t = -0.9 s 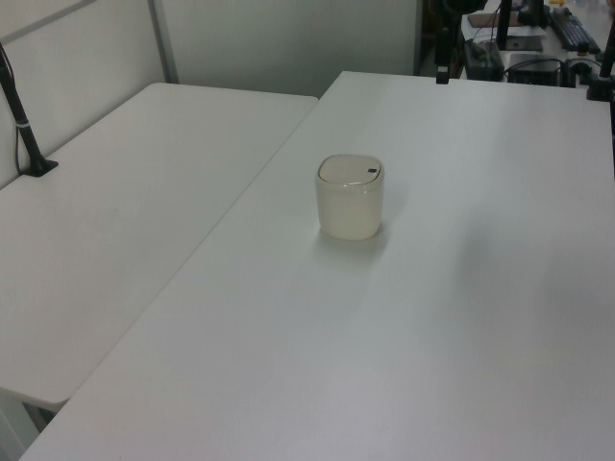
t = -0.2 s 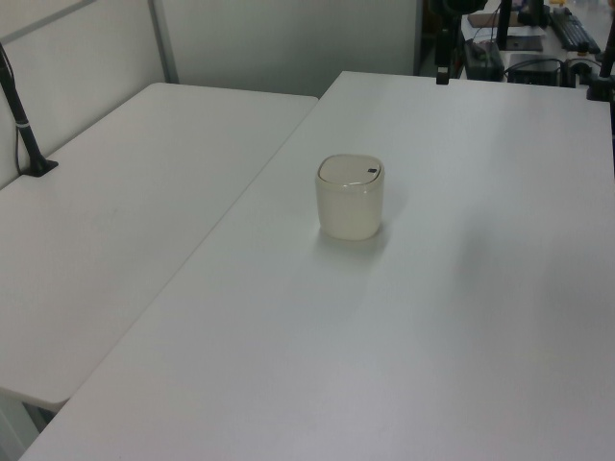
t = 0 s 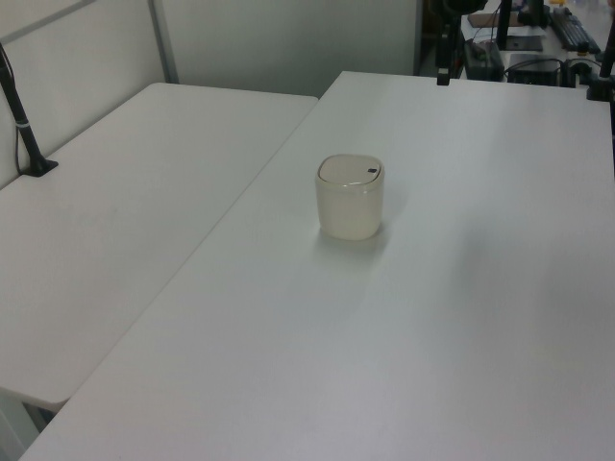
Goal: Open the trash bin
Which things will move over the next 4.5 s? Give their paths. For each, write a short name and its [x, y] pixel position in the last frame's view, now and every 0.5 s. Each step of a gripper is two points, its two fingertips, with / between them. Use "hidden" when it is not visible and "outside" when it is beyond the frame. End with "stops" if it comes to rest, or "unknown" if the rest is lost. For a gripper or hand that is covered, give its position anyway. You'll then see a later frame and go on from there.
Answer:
gripper: [450, 72]/[444, 85] [440, 88]/[440, 88] [390, 123]/[390, 124] [367, 156]/[367, 157] [364, 167]/[364, 168] [363, 170]/[363, 170] [396, 124]/[396, 125] [439, 81]/[437, 84] [448, 69]/[439, 85] unknown

